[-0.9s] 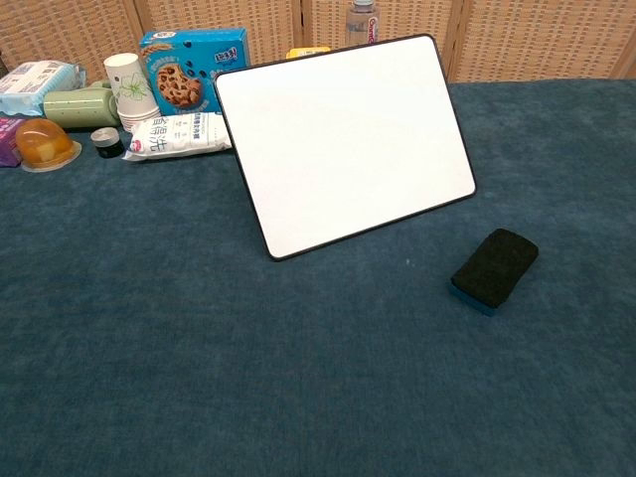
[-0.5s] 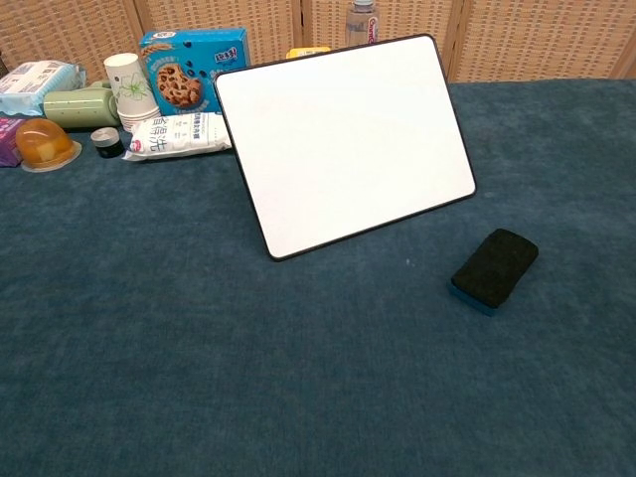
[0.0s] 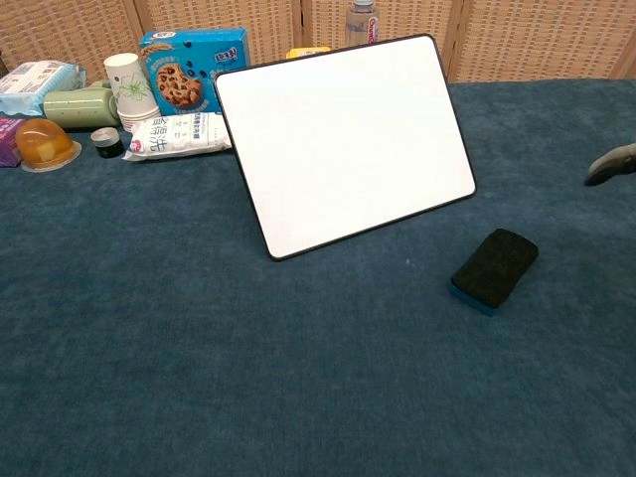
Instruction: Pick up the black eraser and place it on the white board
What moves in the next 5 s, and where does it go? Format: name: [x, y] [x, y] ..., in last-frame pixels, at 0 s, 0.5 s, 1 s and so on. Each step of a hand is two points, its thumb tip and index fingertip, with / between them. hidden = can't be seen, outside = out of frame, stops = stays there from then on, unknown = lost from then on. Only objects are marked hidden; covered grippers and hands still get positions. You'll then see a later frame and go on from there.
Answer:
black eraser with blue base: [494, 271] [494, 271] [494, 271] [484, 266] [483, 269] [492, 244] [465, 154] [428, 89] [384, 76] [363, 86] [356, 94]
silver five-fingered robot hand: [634, 268]/[586, 183] [558, 302]/[476, 231] [513, 299]/[443, 241] [496, 295]/[463, 260] [493, 300]/[467, 264] [491, 275]/[481, 236] [457, 183]/[455, 139] [412, 116]/[415, 73] [366, 102]/[365, 63] [345, 110]/[339, 71] [342, 118]/[324, 65]

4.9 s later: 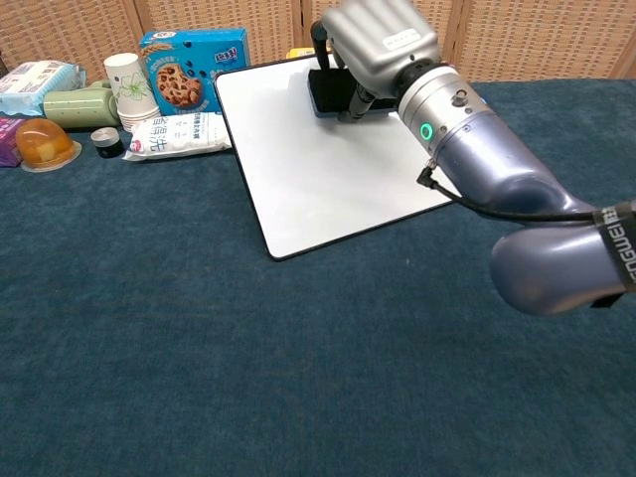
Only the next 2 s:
black eraser with blue base: [355, 92] [363, 102] [368, 107] stops
silver five-fingered robot hand: [340, 117]/[326, 73] [349, 122]/[316, 35] [378, 115]/[343, 8] [415, 101]/[394, 0] outside

